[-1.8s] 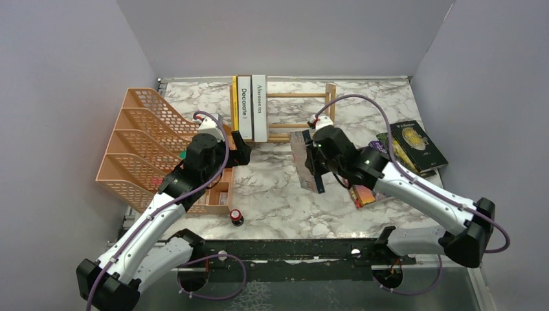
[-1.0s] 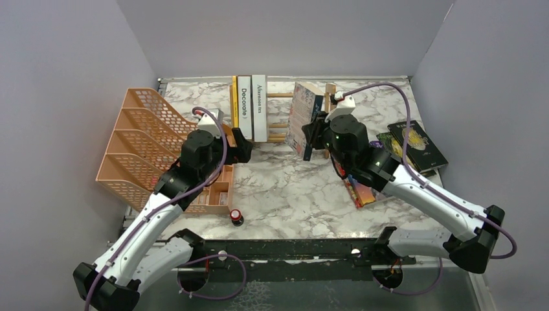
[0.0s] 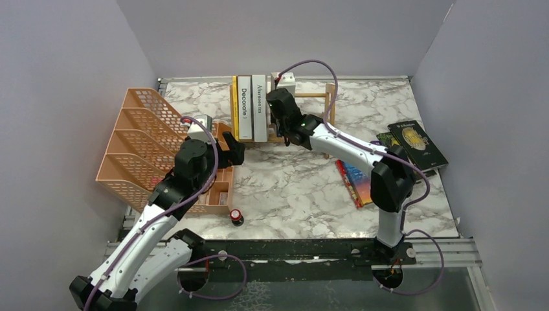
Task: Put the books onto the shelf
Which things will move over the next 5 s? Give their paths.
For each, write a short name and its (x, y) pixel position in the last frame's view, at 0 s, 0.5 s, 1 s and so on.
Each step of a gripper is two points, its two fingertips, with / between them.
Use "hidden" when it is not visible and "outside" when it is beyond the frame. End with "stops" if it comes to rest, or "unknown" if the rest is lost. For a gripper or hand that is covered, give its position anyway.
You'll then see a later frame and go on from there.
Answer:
purple book: (383, 167) (383, 167) (383, 167) (383, 167) (383, 167) (384, 167) (384, 168) (383, 168) (380, 168) (373, 162) (358, 146)
blue Jane Eyre book: (370, 177) (370, 177) (370, 177) (370, 177) (370, 177) (370, 177) (369, 177) (368, 176) (357, 178) (349, 178) (343, 177)
red Treehouse book: (363, 180) (363, 180) (363, 180) (363, 180) (363, 180) (363, 180) (363, 180) (363, 180) (351, 182) (344, 183) (342, 183)
robot's left gripper: (220, 146)/(244, 144) (219, 147)/(243, 145) (219, 148)/(243, 145) (220, 149)/(244, 147) (221, 149)/(245, 147) (223, 144)/(246, 142) (228, 140)/(251, 138) (230, 135)/(253, 133) (227, 137)/(251, 135) (231, 137)/(254, 136) (257, 140)/(276, 143)
robot's right gripper: (274, 108)/(280, 107) (271, 112)/(277, 111) (267, 112)/(277, 112) (289, 122)/(303, 121) (343, 140)/(365, 143) (365, 155)/(388, 154) (369, 156)/(388, 154) (375, 153)/(383, 152) (368, 154)/(372, 154) (363, 141)/(367, 142) (364, 128)/(368, 129)

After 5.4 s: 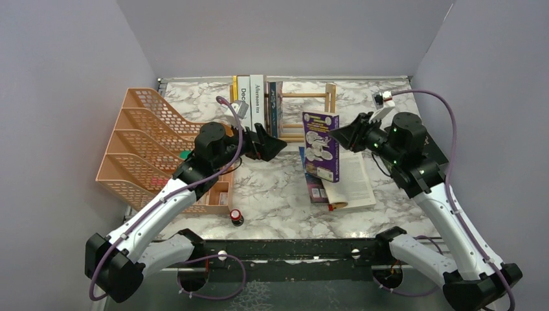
purple book: (321, 146) (299, 145) (295, 150) (293, 155) (292, 142) (291, 136) (295, 105) (290, 107) (285, 109) (282, 110) (281, 111)
blue Jane Eyre book: (336, 179) (350, 180) stops
robot's left gripper: (269, 137)/(286, 143) (270, 137)/(287, 142) (282, 143)/(290, 152) (285, 151)/(286, 154) (284, 143)/(285, 145) (283, 133)/(288, 140) (248, 140)/(270, 143) (238, 144)/(262, 146) stops
robot's right gripper: (331, 131)/(334, 131) (317, 130)/(318, 128) (316, 133)/(316, 132) (317, 134)/(316, 133) (312, 147)/(310, 143) (306, 149)/(305, 147) (301, 117)/(305, 116) (300, 111)/(305, 110) (286, 119)/(291, 118) (277, 119)/(284, 118) (275, 118)/(284, 117)

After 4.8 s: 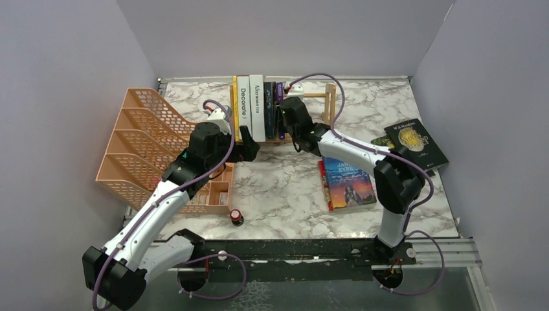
blue Jane Eyre book: (350, 180) (350, 180) (350, 180) (350, 180) (343, 180) (337, 180) (329, 182) (321, 185) (318, 185) (317, 184) (313, 177)
robot's left gripper: (235, 145)/(258, 146) (236, 145)/(259, 146) (259, 155)/(279, 162) (285, 171)/(305, 178) (306, 183)/(326, 186) (311, 187)/(331, 188) (312, 192)/(329, 190) (304, 199)/(317, 194) (305, 192)/(316, 187) (311, 188)/(319, 182) (308, 188)/(315, 185)
robot's right gripper: (274, 119)/(284, 118) (285, 123)/(295, 122) (318, 143)/(336, 145) (349, 148)/(368, 157) (356, 167)/(376, 178) (353, 175)/(364, 182) (341, 179)/(348, 183) (331, 179)/(337, 182) (325, 183)/(330, 185) (322, 185)/(329, 189) (322, 189)/(331, 193)

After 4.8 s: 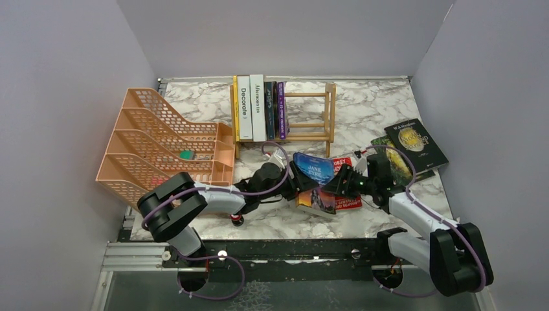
blue Jane Eyre book: (316, 183) (309, 167) (302, 150) (293, 118) (300, 106) (299, 101) (290, 104) (286, 107) stops
robot's left gripper: (309, 190)/(319, 184) (306, 186)/(309, 185) (299, 178)/(303, 179) (284, 121)/(290, 121) (303, 99)/(309, 100) (297, 108)/(302, 108) (286, 111)/(291, 111) (279, 112)/(284, 111) (269, 98)/(286, 93) (261, 97)/(288, 93) (278, 159)/(298, 159)
robot's right gripper: (322, 189)/(330, 192) (324, 190)/(333, 194) (330, 171)/(340, 173) (338, 163)/(350, 165) (338, 169)/(350, 172) (337, 172)/(349, 175) (336, 173)/(348, 176) (336, 172)/(348, 176) (336, 173)/(348, 176) (336, 172)/(352, 177) (347, 173)/(364, 181)

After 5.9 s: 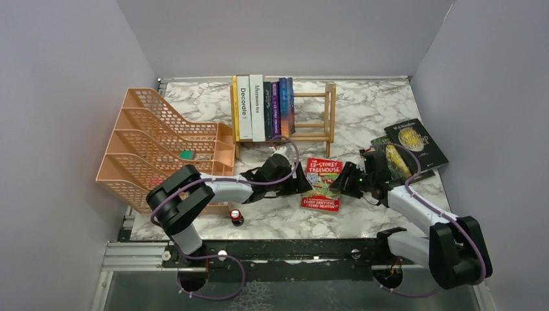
red Treehouse book: (323, 184) (319, 180) (318, 179) (318, 179) (316, 180) (307, 173) (306, 159) (305, 160) (300, 158) (291, 115) (303, 89)
robot's left gripper: (296, 189)/(311, 187) (302, 187)/(312, 185) (302, 187)/(311, 186) (302, 186)/(310, 185) (296, 186)/(307, 185) (281, 178)/(297, 176) (288, 173)/(299, 172) (294, 170)/(297, 171) (295, 168)/(296, 168) (282, 125)/(284, 126) (298, 96)/(301, 96)
robot's right gripper: (330, 186)/(339, 190) (326, 184)/(334, 188) (325, 180)/(331, 183) (331, 180)/(335, 181) (328, 179)/(330, 180) (323, 173)/(324, 173) (324, 161)/(324, 161) (324, 161)/(324, 161) (323, 163)/(323, 162) (329, 160)/(337, 162) (336, 162)/(345, 164)

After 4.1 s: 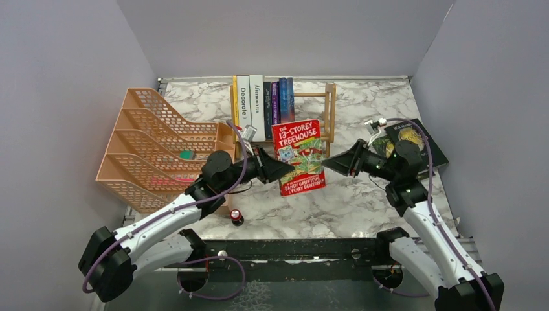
red Treehouse book: (298, 157) (289, 104) (302, 93) (297, 108) stops
robot's left gripper: (292, 164)/(293, 165) (285, 113)/(287, 113) (298, 100)/(301, 101) (295, 113)/(297, 114) (292, 110)/(296, 110) (284, 99)/(297, 100) (258, 122)/(282, 124) (256, 154)/(279, 159) (256, 159)/(279, 163) stops
robot's right gripper: (323, 161)/(325, 160) (331, 161)/(340, 162) (335, 163)/(345, 165) (334, 168)/(344, 170) (334, 168)/(344, 171) (336, 167)/(346, 170) (355, 140)/(369, 145) (370, 123)/(392, 128) (376, 130)/(396, 129) (386, 127)/(399, 125) (391, 126)/(393, 126)

